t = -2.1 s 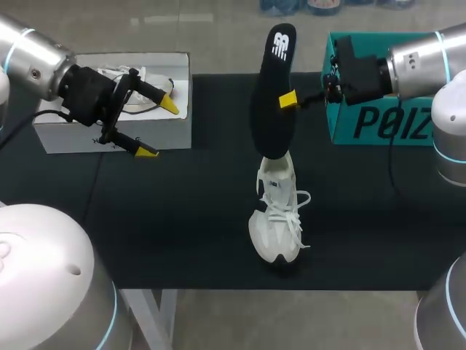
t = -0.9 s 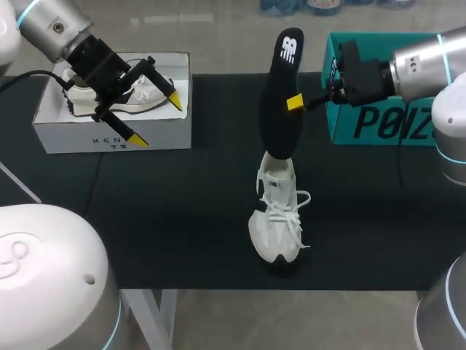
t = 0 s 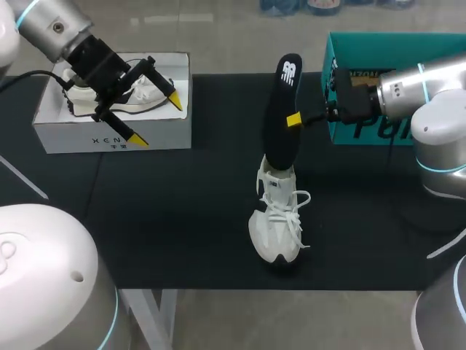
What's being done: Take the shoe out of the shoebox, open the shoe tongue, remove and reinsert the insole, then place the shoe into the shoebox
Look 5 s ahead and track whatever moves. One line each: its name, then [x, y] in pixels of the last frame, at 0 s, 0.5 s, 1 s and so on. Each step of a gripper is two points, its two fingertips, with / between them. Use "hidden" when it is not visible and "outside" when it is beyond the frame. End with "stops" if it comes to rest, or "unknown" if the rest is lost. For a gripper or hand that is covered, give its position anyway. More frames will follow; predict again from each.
black insole: [283, 114] [280, 129] [281, 149] [280, 151] [275, 145] [274, 139] [276, 138] [276, 147] [277, 155] stops
robot's right gripper: [288, 122]/[288, 122] [283, 137]/[284, 137] [285, 157]/[286, 157] [286, 163]/[286, 163] [281, 157]/[281, 156] [279, 147]/[280, 147] [281, 150]/[282, 150] [285, 171]/[286, 171] [278, 162]/[286, 158] [272, 154]/[281, 149] [280, 154]/[280, 154]

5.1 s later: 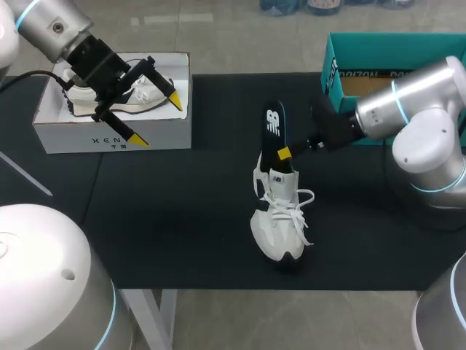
black insole: [277, 159] [278, 177] [277, 176] [276, 178] [277, 186] [278, 190] [278, 193] [279, 198] [279, 202] stops
robot's right gripper: [280, 156]/[280, 156] [280, 177]/[281, 177] [274, 166]/[280, 164] [276, 159]/[276, 159] [279, 175]/[280, 174] [274, 173]/[281, 171] [275, 163]/[280, 161] [280, 172]/[281, 172] [276, 184]/[277, 184] [273, 159]/[287, 157] [266, 145]/[291, 146]

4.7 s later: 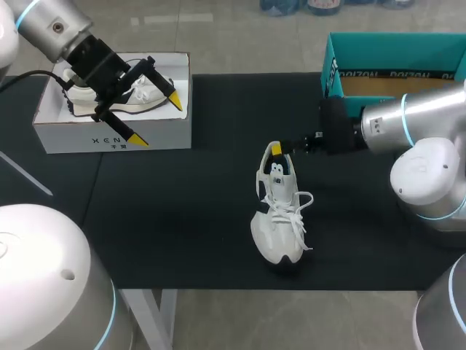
robot's right gripper: [273, 151]/[293, 150] [264, 148]/[293, 149] [261, 149]/[296, 149] [275, 159]/[286, 158] [282, 160]/[282, 160] [280, 175]/[280, 175] [279, 169]/[279, 169] [288, 164]/[288, 164] [281, 173]/[282, 173] [279, 184]/[279, 184] [277, 170]/[278, 170]

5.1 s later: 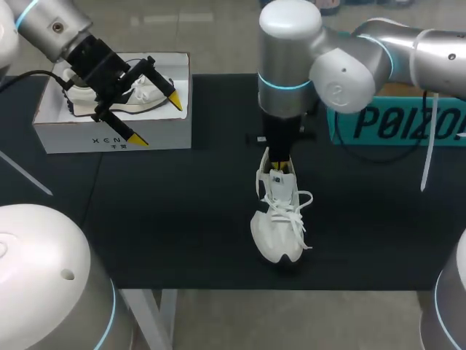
robot's right gripper: [277, 167]/[277, 167] [278, 174]/[278, 174] [276, 183]/[279, 183] [271, 184]/[283, 184] [271, 186]/[285, 186] [262, 190]/[293, 189] [263, 186]/[294, 185] [260, 182]/[298, 181] [260, 186]/[300, 184] [276, 197]/[293, 197] [281, 193]/[282, 193]

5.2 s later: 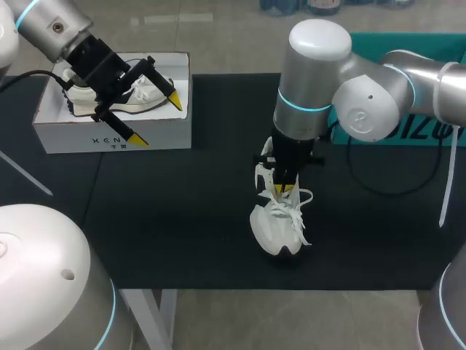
robot's right gripper: [279, 190]/[281, 190] [277, 177]/[292, 176] [268, 165]/[298, 162] [281, 151]/[290, 146] [273, 157]/[297, 135] [283, 153]/[292, 127] [283, 155]/[287, 126] [288, 149]/[284, 126] [277, 150]/[276, 126] [273, 153]/[272, 130] [274, 153]/[273, 130]

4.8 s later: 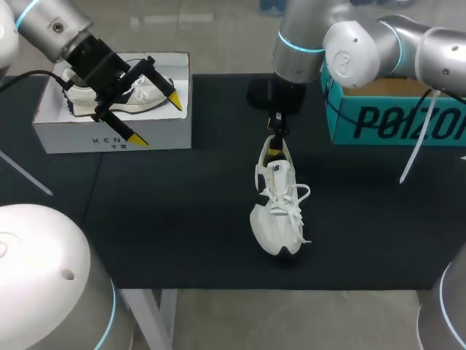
white sneaker: [277, 201] [277, 201] [289, 194] [291, 182] [308, 128] [309, 113] [344, 87] [380, 73] [390, 62] [401, 55] [405, 63]
robot's right gripper: [272, 154]/[272, 130] [276, 154]/[275, 132] [276, 147]/[276, 141] [278, 132]/[278, 129] [317, 63]/[318, 60] [319, 52]/[321, 49] [387, 30]/[390, 28] [425, 37]/[428, 36] [447, 33]/[450, 33] [461, 39]/[465, 39] outside

